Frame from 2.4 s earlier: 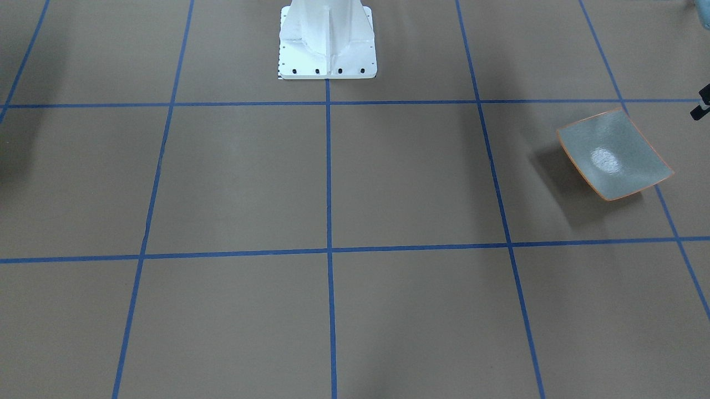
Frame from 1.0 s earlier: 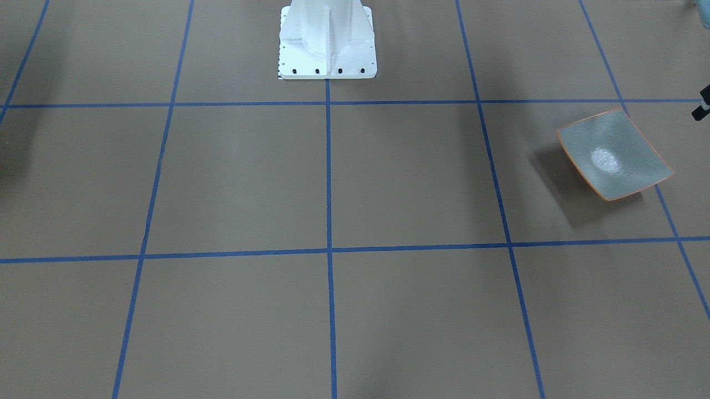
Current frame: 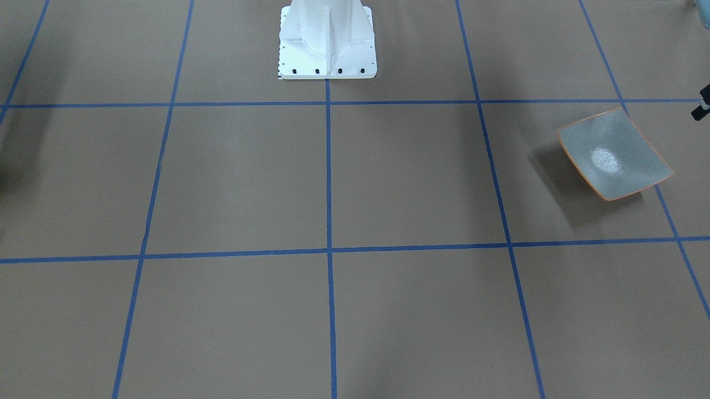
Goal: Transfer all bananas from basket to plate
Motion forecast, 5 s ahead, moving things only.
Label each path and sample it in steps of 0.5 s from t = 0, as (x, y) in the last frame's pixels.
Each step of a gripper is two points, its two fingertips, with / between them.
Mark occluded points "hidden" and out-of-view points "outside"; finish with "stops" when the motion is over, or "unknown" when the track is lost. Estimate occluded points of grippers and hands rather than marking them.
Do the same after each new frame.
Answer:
curved yellow banana: hidden hidden (119, 211) (195, 200) (243, 182) (276, 162) (289, 154) (294, 151) (297, 149) (298, 148) (322, 149)
robot's left gripper: outside/(694, 119) outside/(674, 137) (607, 173)/(569, 163) (479, 177)/(438, 166) (386, 181)/(347, 169) (348, 173)/(312, 158) (329, 166)/(293, 149) (317, 169)/(282, 153) (309, 169)/(277, 155) (298, 168)/(281, 160) (297, 167)/(281, 160)
robot's right gripper: outside outside (126, 177)/(109, 180) (235, 157)/(219, 158) (279, 132)/(265, 133) (298, 124)/(284, 125) (306, 121)/(293, 122) (310, 118)/(297, 119) (313, 114)/(301, 116) (314, 113)/(301, 115) (312, 109)/(290, 115)

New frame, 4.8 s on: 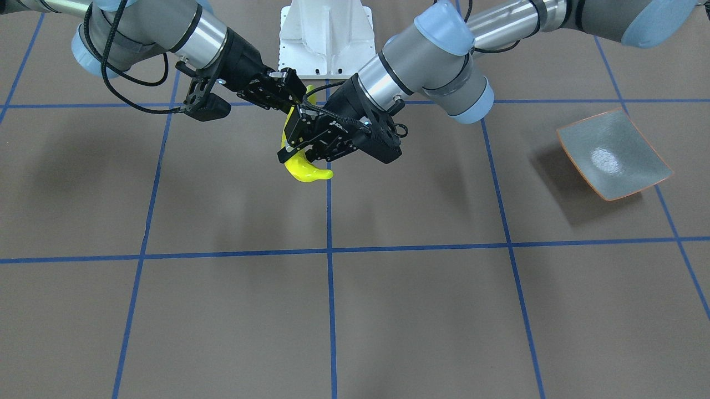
curved yellow banana: (298, 147) (372, 154) (446, 160) (514, 160) (576, 155) (637, 150) (627, 150) (618, 151) stops
robot's left gripper: (296, 166)/(281, 160) (314, 168)/(299, 162) (409, 175)/(397, 171) (547, 189)/(535, 187) (624, 174)/(611, 174) (642, 168)/(629, 170) (628, 166)/(615, 168) (623, 167)/(610, 169) (632, 163)/(601, 166) (634, 147)/(605, 143) (631, 138)/(601, 132)
robot's right gripper: (313, 112)/(298, 115) (294, 113)/(267, 120) (245, 143)/(220, 145) (196, 169)/(170, 171) (185, 179)/(159, 180) (182, 187)/(156, 187) (183, 188)/(156, 188) (184, 187)/(158, 187) (186, 187)/(159, 186) (175, 190)/(148, 190) (88, 192)/(53, 194)

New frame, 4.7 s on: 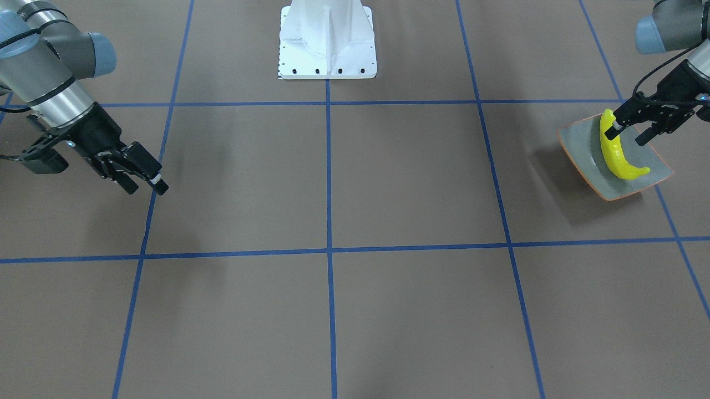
robot's left gripper: (635, 143)/(606, 136) (627, 139)/(595, 133) (613, 146)/(580, 140) (611, 146)/(578, 141) (611, 145)/(578, 139) (611, 145)/(578, 139) (611, 144)/(578, 138) (611, 143)/(578, 137) (610, 142)/(577, 135) (598, 145)/(566, 138) (544, 164)/(510, 153)
robot's right gripper: (152, 194)/(124, 194) (33, 182)/outside outside outside outside outside outside outside outside outside outside

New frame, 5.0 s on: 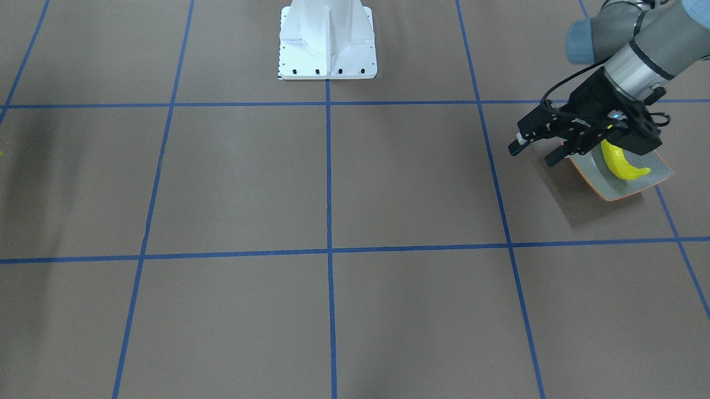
straighter dark-tipped yellow banana: hidden hidden hidden (256, 181) (291, 166) (320, 155) (331, 151) (339, 148) (339, 145) (347, 145) (389, 145)
robot's left gripper: (547, 163)/(513, 153) (493, 173)/(456, 157) (448, 179)/(411, 159) (409, 162)/(372, 137) (383, 146)/(348, 118) (369, 136)/(336, 105) (354, 135)/(322, 104) (351, 135)/(321, 107) (349, 134)/(323, 110) (342, 130)/(328, 117) (391, 128)/(378, 118)
robot's right gripper: outside (100, 188)/(84, 193) (207, 175)/(190, 180) (267, 171)/(250, 176) (305, 151)/(289, 158) (333, 141)/(317, 148) (344, 138)/(328, 145) (345, 137)/(329, 143) (346, 134)/(330, 141) (346, 128)/(319, 141) (304, 131)/(271, 146)

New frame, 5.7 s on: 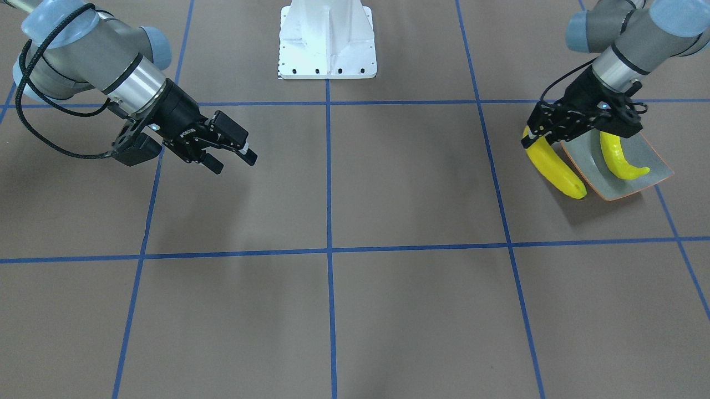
straighter dark-tipped yellow banana: (551, 164) (589, 161) (624, 158) (608, 158) stops
robot's left gripper: (532, 150)/(518, 146) (596, 147)/(580, 145) (610, 144)/(594, 143) (619, 143)/(592, 142) (622, 142)/(587, 140) (603, 151)/(567, 145) (590, 157)/(554, 150) stops
robot's right gripper: (255, 162)/(224, 171) (252, 166)/(221, 174) (251, 167)/(221, 175) (251, 167)/(220, 174) (230, 174)/(200, 180) (120, 192)/(89, 195) outside outside outside outside outside

